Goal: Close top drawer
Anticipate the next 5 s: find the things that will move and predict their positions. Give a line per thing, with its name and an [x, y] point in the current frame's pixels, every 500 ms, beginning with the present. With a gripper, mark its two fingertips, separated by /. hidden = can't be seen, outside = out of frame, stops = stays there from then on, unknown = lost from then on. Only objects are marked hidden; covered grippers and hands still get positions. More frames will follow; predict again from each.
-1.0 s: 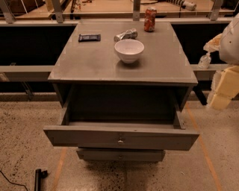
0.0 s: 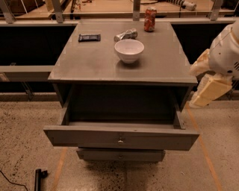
grey top drawer: [121, 118] [121, 118] [121, 118] [121, 118] [121, 118] [121, 118] [121, 118] [121, 118] [121, 117] [122, 110] [122, 106]
robot gripper with yellow fingers: [190, 72]/[191, 106] [169, 102]/[169, 110] [161, 118]/[160, 122] [157, 126]/[156, 130] [155, 128]/[154, 132] [153, 130]/[152, 134] [151, 135]/[150, 139] [146, 138]/[145, 143] [142, 139]/[141, 143] [143, 127]/[142, 131] [142, 119]/[142, 123]

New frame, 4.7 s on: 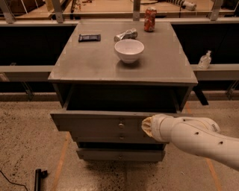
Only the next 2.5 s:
grey top drawer: [122, 108] [122, 105] [122, 101] [122, 99] stops
robot gripper with yellow fingers: [143, 123]/[142, 127] [142, 117]/[141, 121] [141, 112]/[140, 115] [140, 108]/[139, 111] [143, 104]/[142, 108] [147, 100]/[146, 104]

